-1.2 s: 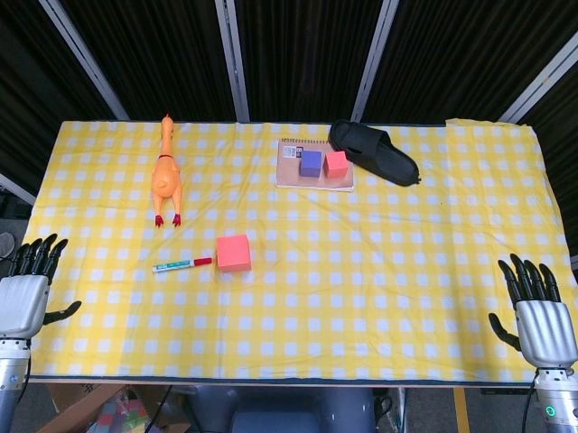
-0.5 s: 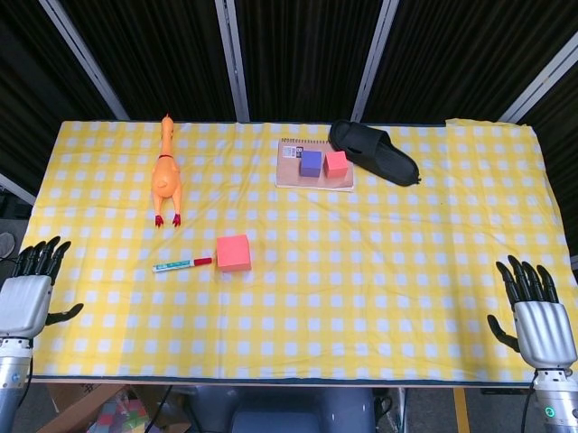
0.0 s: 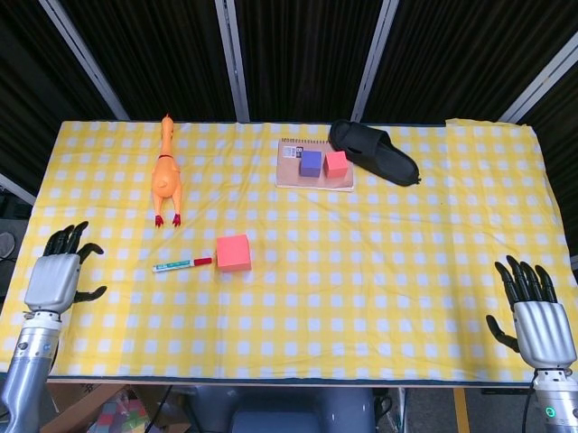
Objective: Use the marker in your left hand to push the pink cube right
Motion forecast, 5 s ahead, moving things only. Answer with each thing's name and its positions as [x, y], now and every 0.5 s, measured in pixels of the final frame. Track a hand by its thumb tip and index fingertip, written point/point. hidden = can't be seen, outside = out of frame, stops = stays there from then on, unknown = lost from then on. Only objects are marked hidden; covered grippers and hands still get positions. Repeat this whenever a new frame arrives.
marker with red cap: [182, 265] [182, 265] [182, 265] [182, 263] [180, 259] [175, 253] [178, 254] [207, 254] [230, 254] [228, 255] [249, 259]
large pink cube: [233, 253] [233, 253] [233, 253] [233, 253] [233, 253] [233, 253] [236, 253] [251, 255] [275, 258] [277, 258] [293, 261]
left robot hand: [105, 289]/[102, 252] [153, 273]/[150, 252] [165, 270]/[163, 253] [170, 268]/[168, 257] [165, 262]/[165, 255] [159, 256]/[159, 249] [163, 257]/[163, 250] [194, 258]/[194, 251] [215, 257]/[215, 250] [212, 257]/[212, 250] [234, 260]/[234, 253]

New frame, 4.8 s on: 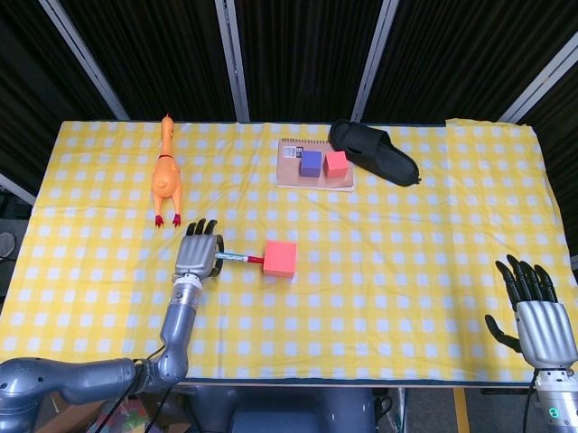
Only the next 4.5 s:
marker with red cap: [236, 257] [269, 262] [294, 268] [288, 267] [298, 265] [314, 263] [292, 255] [220, 253] [175, 260] [172, 267]
large pink cube: [280, 259] [312, 265] [336, 267] [337, 267] [344, 267] [358, 267] stops
left robot hand: [221, 259]/[221, 252] [253, 262]/[254, 254] [276, 266]/[278, 259] [271, 266]/[272, 259] [281, 265]/[282, 258] [297, 263]/[298, 256] [275, 255]/[275, 247] [203, 253]/[204, 245] [159, 262]/[159, 253] [153, 278]/[152, 243]

